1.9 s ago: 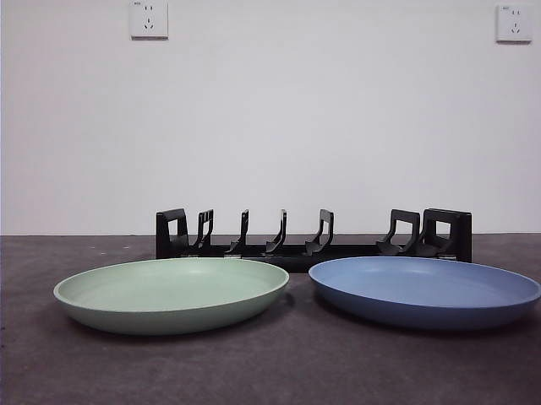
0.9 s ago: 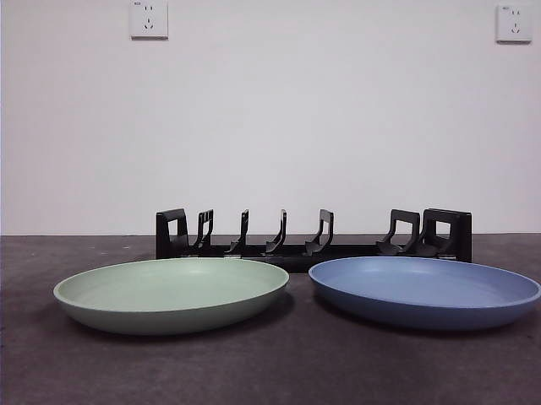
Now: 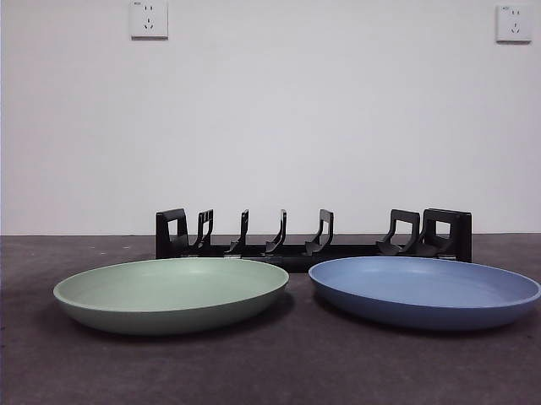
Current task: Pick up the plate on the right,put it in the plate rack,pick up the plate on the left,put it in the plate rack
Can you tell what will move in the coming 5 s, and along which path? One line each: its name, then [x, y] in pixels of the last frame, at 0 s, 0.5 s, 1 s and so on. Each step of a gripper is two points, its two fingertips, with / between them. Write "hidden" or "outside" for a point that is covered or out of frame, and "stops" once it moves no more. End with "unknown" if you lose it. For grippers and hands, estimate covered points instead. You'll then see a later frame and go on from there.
blue plate: [424, 293] [424, 293] [424, 293] [424, 293] [424, 293] [424, 293] [424, 293] [417, 270] [428, 166] [408, 101] [391, 89]
left gripper: outside outside outside outside [93, 2]/[97, 0] [94, 2]/[99, 0] [94, 3]/[99, 0] [116, 7]/[122, 0] [194, 10]/[204, 0] [269, 65]/[281, 7] [281, 100]/[302, 37]
right gripper: outside outside [511, 58]/[539, 79] [479, 188]/[539, 207] [465, 246]/[535, 266] [473, 263]/[527, 279] [483, 277]/[526, 284] [501, 263]/[510, 266] [517, 161]/[525, 164] [501, 84]/[509, 89] [482, 69]/[491, 74]

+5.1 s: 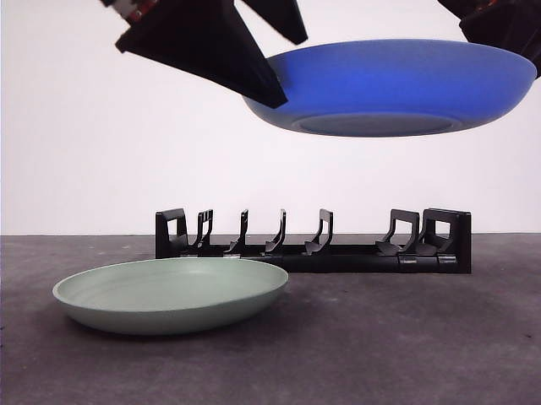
blue plate: [390, 88] [385, 87] [380, 87] [353, 76] [326, 42] [237, 57] [227, 138] [229, 179] [228, 186] [234, 192] [236, 194]
left gripper: [281, 104]/[303, 40] [286, 92]/[292, 74] [288, 96]/[294, 79] [295, 93]/[299, 78] [330, 15]/[333, 4] [246, 7]/[247, 2] [236, 102]/[237, 96] [241, 146]/[242, 141] [239, 153]/[240, 148] [241, 151]/[254, 141] [226, 113]/[243, 99]
right gripper: [480, 68]/[489, 73] [474, 64]/[483, 71] [466, 63]/[476, 73] [425, 55]/[451, 115] outside outside [458, 93]/[519, 141] [425, 90]/[485, 139] [429, 97]/[490, 141] [430, 98]/[490, 141] [420, 92]/[478, 134]

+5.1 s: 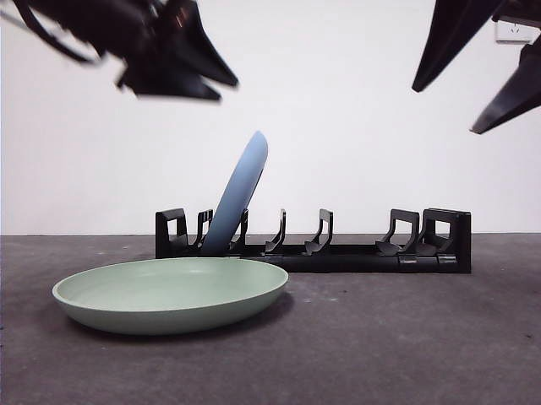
green plate: [171, 296] [171, 296] [171, 296] [171, 296] [171, 296] [176, 265] [228, 174] [299, 92] [311, 72] [310, 68] [311, 77]
left gripper: [220, 98]/[238, 84] [138, 3]/[154, 0] outside outside outside outside outside [178, 56]/[210, 27] [218, 107]/[238, 56] [241, 88]/[245, 69] [255, 85]/[261, 68]
right gripper: [416, 89]/[473, 131] [353, 119]/[406, 160] [284, 220]/[338, 254] [255, 269]/[311, 301] [270, 284]/[286, 293] [285, 261]/[293, 264] [330, 172]/[338, 175] [396, 82]/[405, 87] [404, 65]/[413, 70] [402, 63]/[413, 70] [393, 53]/[416, 72]

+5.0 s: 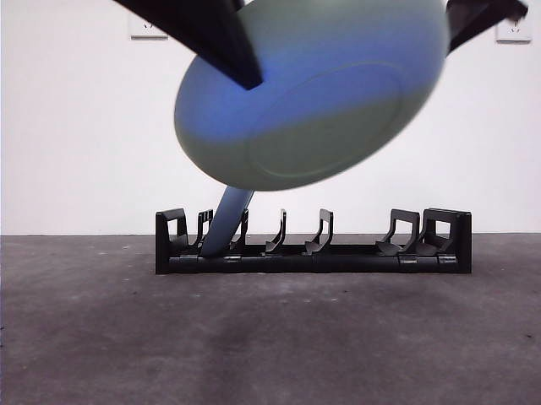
green plate: [311, 78] [346, 29] [324, 97] [310, 158] [312, 179] [320, 195] stops
left gripper: [256, 85]/[261, 68] outside [342, 70]/[344, 64] [332, 141]/[334, 135] [325, 167]/[335, 163] [321, 188]/[341, 189] [306, 126]/[339, 124] outside outside outside outside

